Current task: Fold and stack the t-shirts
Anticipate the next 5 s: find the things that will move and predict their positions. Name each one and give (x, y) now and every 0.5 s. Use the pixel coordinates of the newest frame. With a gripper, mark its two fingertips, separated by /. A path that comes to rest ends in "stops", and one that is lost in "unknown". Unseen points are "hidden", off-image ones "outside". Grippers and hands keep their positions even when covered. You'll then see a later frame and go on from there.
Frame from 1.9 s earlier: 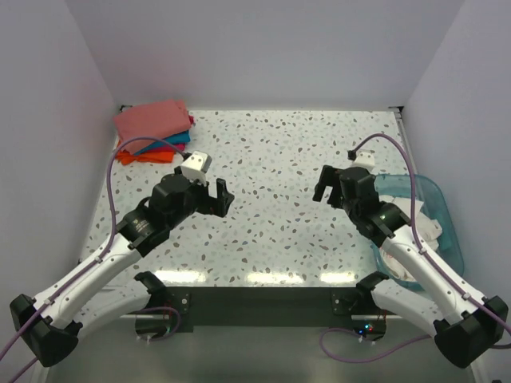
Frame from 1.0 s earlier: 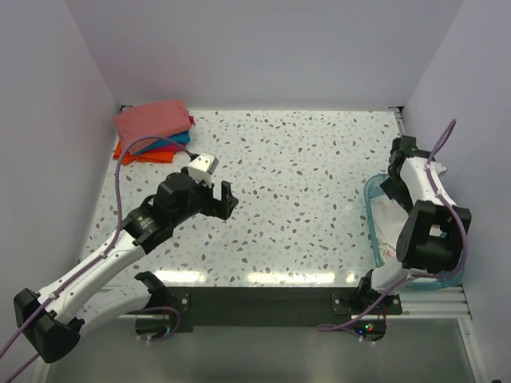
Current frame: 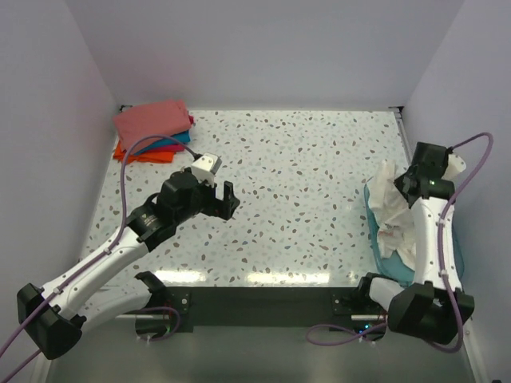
white t-shirt with red print: (398, 215) (340, 136) (263, 175) (263, 185) (263, 189) (263, 189) (263, 189) (263, 189) (261, 189) (255, 171) (257, 171)
robot's left gripper: (214, 191)/(239, 201) (203, 187)/(230, 194) (191, 187)/(220, 187) (202, 213)/(226, 211) (202, 198)/(224, 193) (200, 183)/(219, 176) (194, 184)/(210, 178) (198, 189)/(208, 185) (202, 186)/(202, 186) (175, 132)/(175, 132) (122, 101)/(122, 101)
robot's right gripper: (404, 187)/(405, 188) (335, 110)/(335, 110) (294, 127)/(314, 132) (300, 195)/(321, 197) (293, 184)/(309, 186) (286, 174)/(293, 175) (289, 174)/(289, 174) (289, 173)/(289, 173) (289, 169)/(289, 169) (326, 130)/(326, 130) (394, 109)/(394, 109)

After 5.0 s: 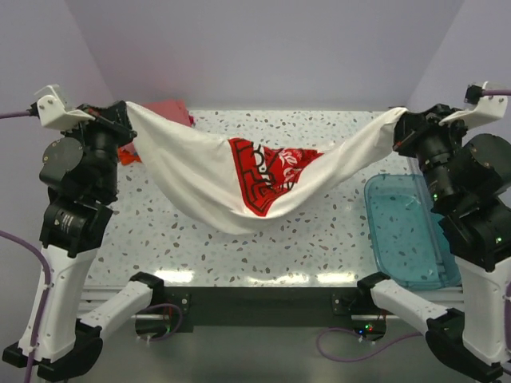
white t-shirt with red print: (257, 171) (256, 172) (254, 83) (238, 143) (234, 182) (234, 183) (234, 183) (234, 179) (248, 164) (244, 151) (249, 82)
robot's left gripper: (124, 100)/(124, 100) (167, 91)/(167, 91) (122, 38)/(122, 38) (148, 74)/(155, 69) (185, 175)/(202, 166) (184, 241)/(198, 232) (189, 245)/(201, 237) (193, 218)/(193, 218) (153, 163)/(153, 163) (190, 84)/(190, 84) (158, 3)/(158, 3)
robot's right gripper: (395, 108)/(395, 108) (342, 103)/(342, 103) (378, 61)/(378, 61) (347, 122)/(347, 122) (331, 176)/(331, 176) (329, 175)/(329, 175) (329, 177)/(329, 177) (329, 179)/(329, 179) (356, 146)/(356, 146) (323, 81)/(323, 81) (355, 16)/(355, 16)

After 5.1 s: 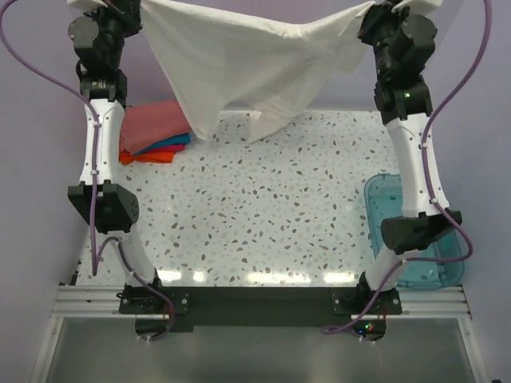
white t-shirt with red print: (251, 62) (258, 126) (262, 171) stops
robot's left gripper: outside (165, 122)/(165, 122) (163, 209)/(163, 209) (168, 193)/(168, 193) (174, 181)/(174, 181) (159, 181)/(169, 169) (171, 214)/(182, 202) (172, 213)/(179, 206) (173, 206)/(173, 206) (171, 208)/(175, 204) (168, 209)/(179, 198)
robot's right gripper: (370, 6)/(370, 6) (352, 153)/(352, 153) (350, 215)/(350, 215) (345, 186)/(345, 186) (344, 185)/(344, 185) (336, 176)/(351, 185) (320, 205)/(332, 210) (324, 205)/(324, 205) (318, 176)/(318, 176) (302, 157)/(314, 161) (320, 160)/(332, 165)

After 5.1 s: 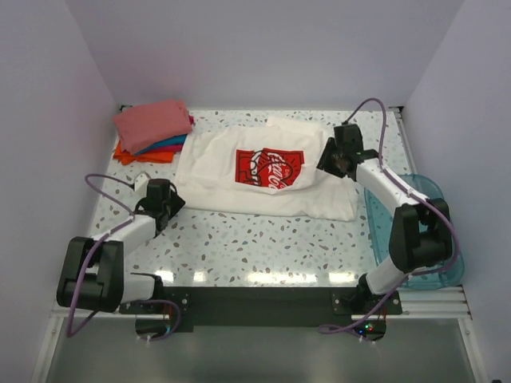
white t-shirt with red print: (263, 170) (263, 170) (260, 172) (256, 177) (253, 178) (252, 177) (253, 170) (250, 177) (262, 107) (267, 109) (265, 174)
robot's left gripper: (170, 210)/(179, 200) (176, 201)/(177, 200) (176, 204)/(176, 204) (161, 205)/(162, 205) (158, 210)/(158, 210) (158, 211)/(159, 211) (144, 175)/(144, 175) (134, 114)/(134, 114) (162, 52)/(162, 52) (170, 111)/(170, 111) (173, 216)/(173, 215)
robot's right gripper: (318, 167)/(327, 170) (303, 169)/(305, 169) (296, 162)/(300, 163) (321, 184)/(332, 188) (329, 223)/(345, 231) (339, 224)/(340, 224) (368, 173)/(368, 173) (381, 120)/(381, 120) (374, 66)/(374, 66) (369, 134)/(369, 134) (347, 226)/(347, 226)

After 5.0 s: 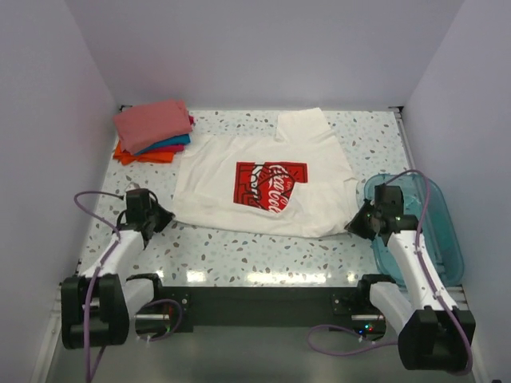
white t-shirt with red print: (265, 179) (263, 188) (263, 194) (262, 200) stops
stack of folded colorful t-shirts: (153, 132) (153, 132) (153, 132) (153, 132) (142, 130) (137, 128) stops
robot's left gripper: (172, 215)/(172, 215) (159, 223)/(160, 223) (153, 187)/(162, 177) (190, 139)/(195, 137) (174, 144)/(178, 141) (175, 140)/(183, 135) (185, 143)/(195, 140) (180, 139)/(190, 136) (184, 144)/(193, 142) (185, 149)/(193, 148) (187, 148)/(187, 148)
robot's right gripper: (347, 228)/(347, 228) (354, 234)/(354, 235) (342, 191)/(359, 202) (318, 123)/(332, 129) (316, 126)/(329, 131) (315, 134)/(328, 138) (323, 130)/(335, 135) (322, 137)/(334, 141) (324, 138)/(337, 142) (324, 138)/(338, 142) (319, 135)/(331, 139)

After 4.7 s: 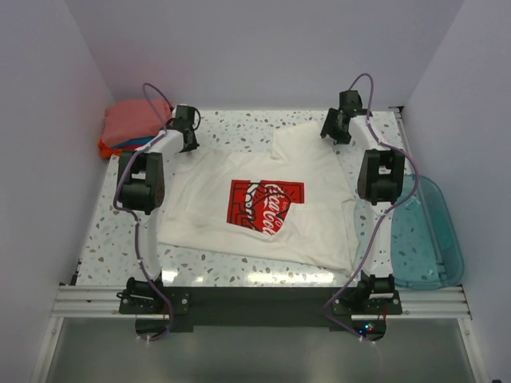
white t-shirt with red print: (262, 200) (262, 200) (260, 196) (257, 189) (256, 189) (255, 194) (254, 202) stops
robot's left gripper: (187, 149)/(190, 148) (186, 148)/(186, 148) (183, 144)/(183, 144) (178, 131)/(178, 131) (176, 131)/(176, 131) (170, 147)/(170, 147) (165, 167)/(165, 167) (160, 186)/(171, 175) (185, 179)/(197, 171) (189, 178)/(200, 170) (189, 178)/(200, 170)
robot's right gripper: (324, 137)/(337, 142) (315, 137)/(320, 138) (318, 135)/(318, 135) (322, 121)/(322, 121) (328, 121)/(328, 121) (331, 157)/(331, 157) (330, 180)/(330, 180) (324, 187)/(340, 193) (313, 170)/(322, 173) (304, 174)/(313, 176) (308, 175)/(308, 175)

